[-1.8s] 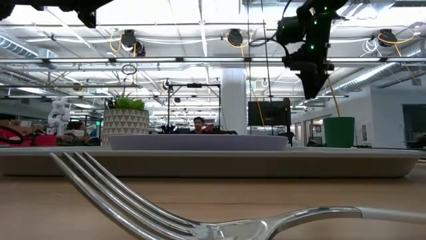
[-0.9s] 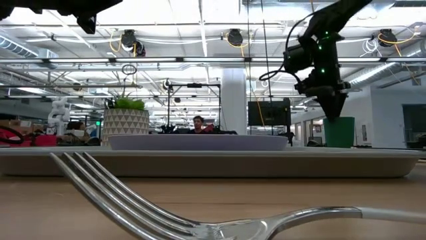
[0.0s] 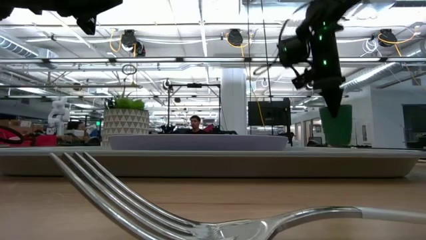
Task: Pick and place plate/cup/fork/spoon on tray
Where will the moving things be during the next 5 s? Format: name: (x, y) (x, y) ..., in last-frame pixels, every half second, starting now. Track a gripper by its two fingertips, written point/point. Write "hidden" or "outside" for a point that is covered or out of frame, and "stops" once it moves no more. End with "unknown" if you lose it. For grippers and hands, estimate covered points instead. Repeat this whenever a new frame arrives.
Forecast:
green cup: (336, 125) (306, 101) (288, 110) (276, 119) (273, 122) (270, 123) (274, 125) (274, 120) (278, 125) stops
robot's right gripper: (335, 115)/(335, 115) (309, 88)/(309, 88) (291, 95)/(291, 95) (285, 108)/(285, 108) (278, 107)/(278, 107) (275, 108)/(275, 108) (280, 119)/(280, 119) (276, 104)/(276, 104) (286, 110)/(285, 111) (284, 109)/(284, 109) (288, 109)/(287, 109)

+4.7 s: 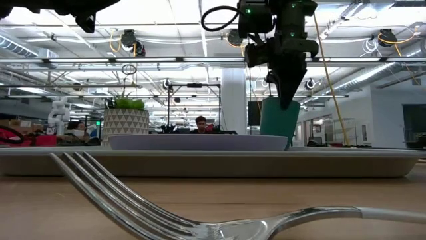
robot's right gripper: (284, 109)/(284, 109) (289, 109)/(288, 109) (290, 113)/(290, 113) (291, 119)/(291, 119) (290, 114)/(285, 114) (289, 96)/(284, 97) (311, 61)/(309, 63) (302, 59)/(298, 68) (275, 97)/(266, 99) (256, 109)/(255, 109) (274, 136)/(274, 136)

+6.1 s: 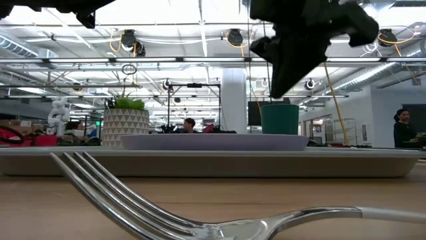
spoon with red handle: hidden hidden hidden hidden hidden hidden hidden (369, 101) (308, 24) hidden hidden
robot's left gripper: outside outside outside outside outside outside outside outside outside (130, 3)/outside outside
robot's right gripper: (273, 99)/(273, 99) (288, 120)/(288, 120) (381, 116)/(381, 116) (392, 143)/(392, 143) (385, 142)/(386, 141) (394, 161)/(396, 158) (396, 162)/(396, 161) (371, 121)/(371, 121) (290, 2)/(290, 2) outside outside

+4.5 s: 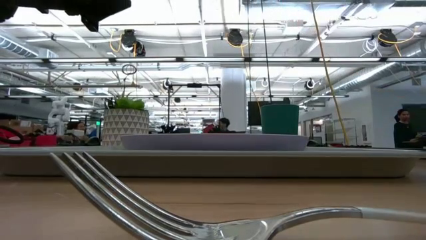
spoon with red handle: hidden hidden (148, 3) (144, 9) (142, 15) (136, 16) (128, 20) (120, 25) (97, 89) (88, 127) (80, 133)
robot's left gripper: (130, 3)/outside outside (150, 3)/outside (152, 13)/outside (155, 20)/(154, 13) (152, 16)/(151, 16) (149, 11)/(149, 11) (128, 41)/(128, 41) (99, 105)/(99, 105) (86, 142)/(87, 142) (81, 149)/(82, 149)
robot's right gripper: outside outside outside outside outside outside (146, 0)/(147, 3) (200, 37)/(199, 45) (254, 66)/(251, 74) (258, 73)/(254, 80) (265, 65)/(260, 75)

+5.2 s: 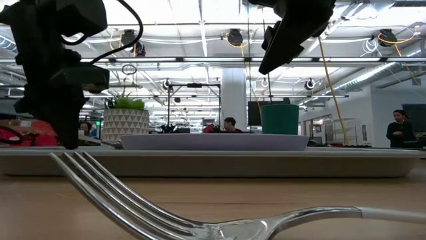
robot's left gripper: (76, 147)/(77, 147) (84, 141)/(86, 140) (83, 142)/(90, 140) (100, 136)/(105, 134) (149, 57)/(150, 48) outside outside (278, 5)/outside (322, 34)/outside (301, 143)/(319, 136) (299, 201)/(318, 215)
robot's right gripper: (266, 61)/(261, 72) (260, 59)/(254, 69) (258, 58)/(253, 68) (258, 55)/(252, 65) (333, 76)/(316, 85) outside/(398, 94) outside (421, 82)/(410, 77) outside outside outside

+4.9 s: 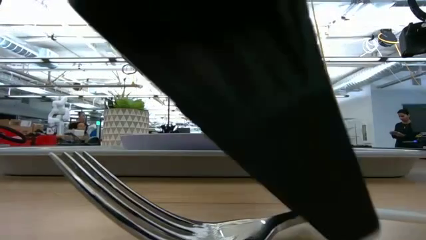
fork with white and orange handle: (266, 215) (268, 182) (273, 99) (180, 29) (122, 8) (86, 18) (71, 40) (61, 63) (52, 103) (84, 127) (90, 143)
robot's left gripper: (299, 185)/(317, 191) (301, 199)/(304, 201) (286, 102)/(286, 101) (197, 10)/(196, 10) (140, 15)/(139, 15) (90, 18)/(88, 18) (58, 59)/(56, 59) (67, 77)/(65, 78) (65, 112)/(64, 112) (97, 121)/(96, 121) (97, 143)/(95, 144)
robot's right gripper: outside outside outside outside outside/(422, 113) (396, 105)/(389, 105) (387, 101)/(385, 107) (421, 125)/(424, 129) (365, 123)/(368, 125) (331, 114)/(333, 116) (331, 115)/(331, 115)

